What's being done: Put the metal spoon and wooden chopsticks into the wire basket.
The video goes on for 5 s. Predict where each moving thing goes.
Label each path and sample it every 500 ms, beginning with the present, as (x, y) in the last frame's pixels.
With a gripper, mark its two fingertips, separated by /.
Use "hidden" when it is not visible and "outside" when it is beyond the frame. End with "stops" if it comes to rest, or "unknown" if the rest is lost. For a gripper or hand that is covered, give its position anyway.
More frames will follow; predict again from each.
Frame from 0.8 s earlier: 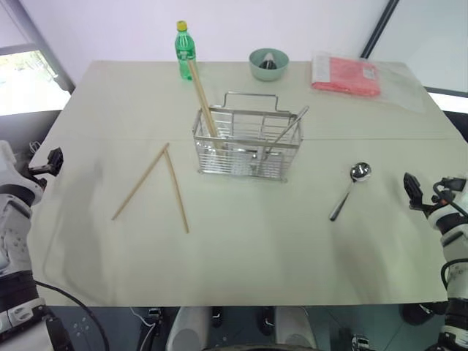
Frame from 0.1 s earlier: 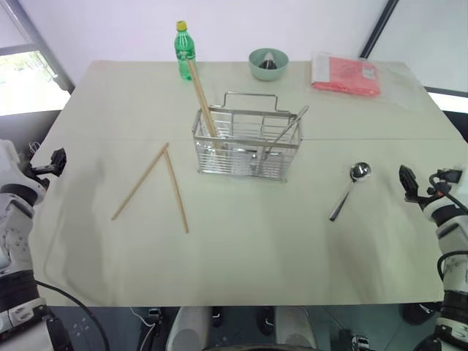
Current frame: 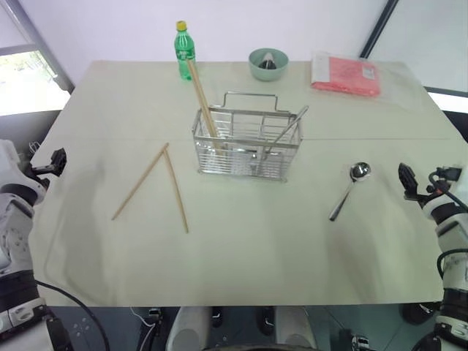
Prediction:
metal spoon: (350, 191) (348, 190) (341, 188) (339, 186) (335, 190) (301, 148) (275, 87) (267, 108) (265, 137) stops
wooden chopstick: (140, 181) (139, 182) (133, 186) (130, 187) (130, 187) (132, 186) (136, 184) (137, 183) (136, 183) (134, 182) (132, 181)
left gripper: (56, 151)/(64, 148) (41, 99)/(78, 96) (154, 135)/(177, 161) (202, 140)/(220, 178) (202, 126)/(223, 163) (195, 107)/(217, 142) (195, 95)/(217, 129) (190, 86)/(213, 119) (134, 96)/(164, 113) (111, 115)/(138, 122) (128, 132)/(146, 137)
right gripper: (401, 163)/(409, 167) (387, 130)/(423, 115) (360, 173)/(357, 147) (350, 192)/(331, 171) (344, 192)/(334, 184) (300, 156)/(300, 153) (269, 102)/(272, 98) (267, 84)/(279, 72) (302, 93)/(304, 69) (326, 108)/(319, 79) (329, 125)/(325, 94)

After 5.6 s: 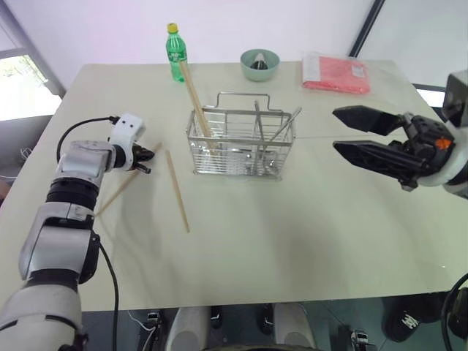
metal spoon: (264, 137) (269, 137) (272, 137) (272, 137) (273, 137) (272, 137) (277, 138) (279, 138) (280, 138) (277, 138) (273, 137)
wooden chopstick: (129, 180) (95, 69) (178, 49) (214, 86) (216, 96) (214, 96) (220, 97) (222, 97) (222, 97) (218, 97) (214, 98)
wooden chopstick: (178, 191) (180, 190) (183, 189) (184, 189) (185, 189) (184, 189) (178, 190) (166, 107) (179, 23) (205, 64) (224, 96)
left gripper: (149, 151)/(154, 155) (71, 30)/(77, 31) (160, 0)/(167, 0) (198, 14)/(231, 7) (119, 40)/(160, 38) (147, 139)/(177, 138) (169, 165)/(179, 165) (151, 83)/(157, 83) (158, 0)/(164, 0) (168, 9)/(191, 6) (154, 2)/(190, 0)
right gripper: (333, 144)/(332, 112) (330, 141)/(330, 112) (327, 134)/(330, 108) (333, 128)/(338, 104) (330, 127)/(334, 106) (325, 130)/(329, 109) (323, 138)/(328, 117) (327, 138)/(332, 116) (331, 136)/(336, 113) (333, 134)/(341, 113) (336, 130)/(346, 110)

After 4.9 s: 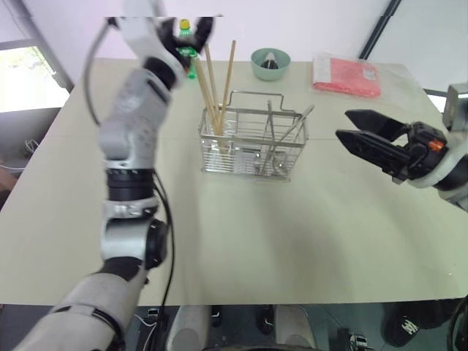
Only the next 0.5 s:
left gripper: (175, 17)/(214, 10) (141, 78)/(167, 93)
right gripper: (336, 132)/(345, 113) (336, 152)/(347, 129)

